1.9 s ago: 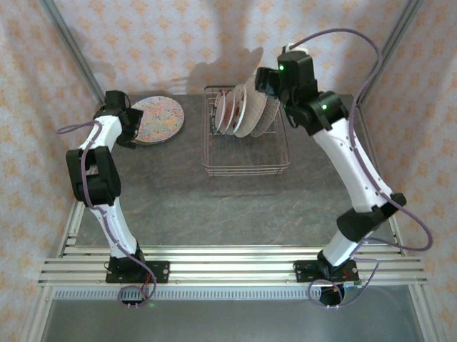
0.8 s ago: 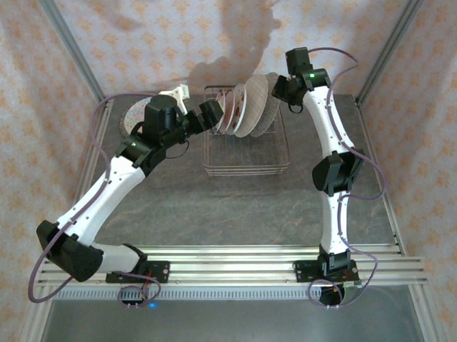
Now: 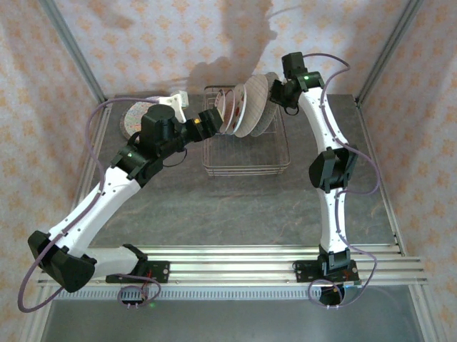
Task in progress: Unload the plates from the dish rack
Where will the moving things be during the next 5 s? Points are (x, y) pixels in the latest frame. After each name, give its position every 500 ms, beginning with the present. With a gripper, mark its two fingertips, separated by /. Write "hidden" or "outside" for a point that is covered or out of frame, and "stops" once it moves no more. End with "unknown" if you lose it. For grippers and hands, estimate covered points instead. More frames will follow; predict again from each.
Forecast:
white speckled plate: (266, 105) (266, 104) (266, 103) (278, 95) (293, 86) (308, 85) (320, 96) (315, 109) (306, 123) (301, 123) (297, 122)
robot's left gripper: (198, 120)/(219, 114) (198, 121)/(219, 115) (198, 121)/(219, 115) (199, 121)/(220, 114) (200, 113)/(221, 106) (212, 112)/(231, 103) (237, 125)/(251, 109) (262, 140)/(269, 119) (274, 137)/(277, 123) (275, 133)/(276, 128) (271, 129)/(272, 127)
robot's right gripper: (273, 99)/(276, 101) (277, 100)/(278, 101) (276, 99)/(277, 99) (280, 93)/(281, 93) (299, 80)/(299, 81) (326, 83)/(327, 83) (340, 98)/(341, 99) (335, 117)/(336, 118) (326, 129)/(326, 130) (319, 130)/(319, 131) (316, 132)/(317, 132)

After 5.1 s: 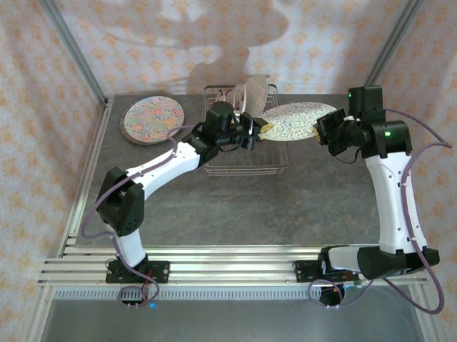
white speckled plate: (296, 122) (291, 123) (283, 117) (265, 105) (233, 95) (188, 90) (159, 105) (149, 115) stops
robot's left gripper: (271, 128)/(271, 126) (267, 127)/(267, 126) (257, 119)/(257, 117) (240, 108)/(240, 107) (209, 102)/(208, 100) (167, 100)/(167, 99) (142, 116)/(142, 114) (134, 125)/(134, 124) (133, 129)/(134, 128) (134, 125)/(134, 124) (136, 126)/(136, 125)
robot's right gripper: (316, 131)/(316, 132) (313, 126)/(317, 136) (310, 117)/(319, 134) (294, 104)/(306, 118) (269, 101)/(285, 104) (250, 105)/(268, 100) (232, 113)/(255, 101) (223, 112)/(250, 99) stops

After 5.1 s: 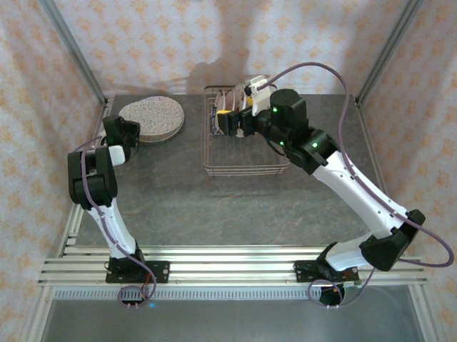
robot's left gripper: (136, 126)/(136, 125) (138, 125)/(138, 124) (138, 124)/(138, 122) (139, 124)/(139, 123) (137, 124)/(137, 121) (136, 131)/(138, 121) (135, 135)/(138, 124) (136, 140)/(140, 129) (135, 140)/(139, 129) (133, 140)/(138, 128) (132, 142)/(137, 130)

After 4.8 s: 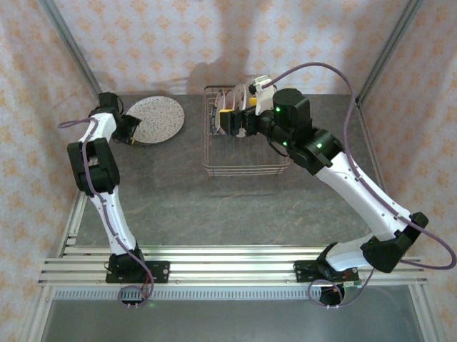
cream plaid plate: (251, 105) (251, 105) (251, 105) (251, 105) (251, 105) (250, 105) (250, 105) (252, 102) (264, 91) (274, 86) (279, 90)
robot's left gripper: (133, 139)/(138, 127) (125, 144)/(133, 127) (142, 115)/(152, 95) (183, 118)/(198, 106) (193, 123)/(211, 115) (192, 124)/(211, 116) (192, 125)/(211, 117) (193, 124)/(213, 117) (194, 118)/(213, 110) (201, 119)/(219, 110) (215, 122)/(232, 109)
robot's right gripper: (223, 112)/(249, 102) (236, 98)/(267, 92) (263, 78)/(288, 84) (263, 89)/(278, 95) (259, 99)/(268, 102) (260, 99)/(262, 100) (263, 100)/(263, 100) (263, 97)/(264, 98) (277, 87)/(278, 87) (291, 81)/(291, 81) (308, 82)/(309, 82)

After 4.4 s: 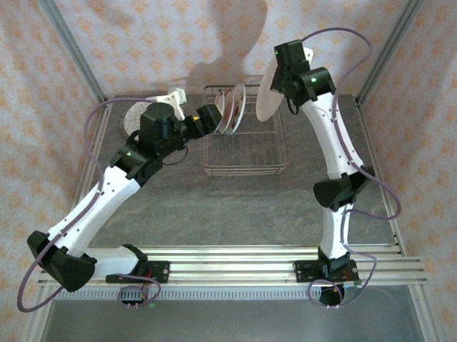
cream plaid plate: (273, 85) (278, 90) (282, 94) (286, 98) (281, 97) (275, 97) (269, 96) (249, 90) (229, 83) (205, 84) (174, 97)
robot's left gripper: (199, 118)/(218, 110) (212, 122)/(229, 110) (232, 126)/(243, 108) (246, 123)/(252, 106) (249, 118)/(252, 105) (249, 108)/(249, 106) (247, 106)/(247, 104) (241, 106)/(241, 105) (217, 95)/(217, 94) (183, 92)/(183, 91) (157, 109)/(157, 107)
robot's right gripper: (288, 82)/(288, 82) (305, 81)/(305, 81) (318, 89)/(319, 90) (310, 101)/(311, 102) (302, 100)/(302, 101) (296, 106)/(297, 107) (296, 105)/(296, 106) (291, 100)/(301, 114) (275, 99)/(290, 109) (252, 106)/(271, 104) (246, 102)/(271, 96)

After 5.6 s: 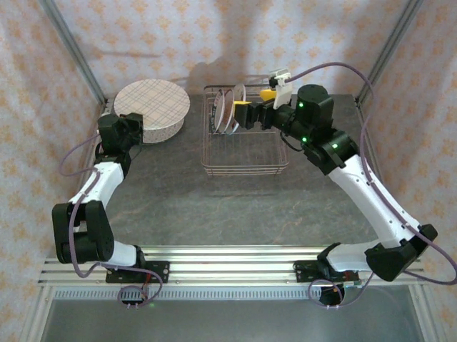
cream plaid plate: (152, 105) (148, 110) (147, 119) (147, 117) (149, 117) (151, 115) (152, 116) stops
robot's left gripper: (140, 116)/(140, 115) (137, 121)/(137, 120) (138, 128)/(138, 127) (137, 125)/(137, 124) (140, 127)/(140, 126) (141, 124)/(141, 123) (141, 125)/(141, 124) (141, 134)/(143, 124) (140, 137)/(144, 126) (137, 135)/(141, 123) (137, 142)/(143, 131)

